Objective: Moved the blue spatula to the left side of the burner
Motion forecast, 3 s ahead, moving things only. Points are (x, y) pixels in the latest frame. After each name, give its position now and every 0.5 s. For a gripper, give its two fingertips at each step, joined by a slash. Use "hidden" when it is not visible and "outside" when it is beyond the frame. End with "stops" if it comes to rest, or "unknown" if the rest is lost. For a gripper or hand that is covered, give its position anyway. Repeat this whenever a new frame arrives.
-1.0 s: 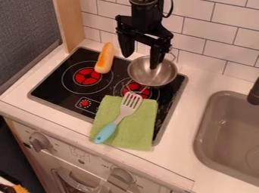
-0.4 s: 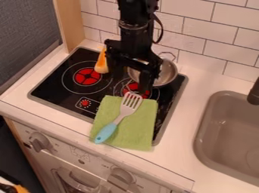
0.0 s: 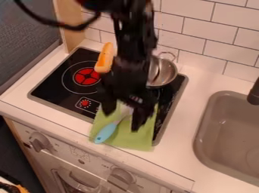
spatula with blue handle: (120, 116) (119, 117) (119, 109) (112, 89) (74, 69) (74, 67) (69, 65)
black robot gripper: (108, 114)/(135, 131) (98, 131)/(121, 144) (94, 129)/(113, 139) (89, 111)/(103, 117) (54, 88)/(69, 92) (53, 85)/(67, 91) (49, 83)/(62, 88)

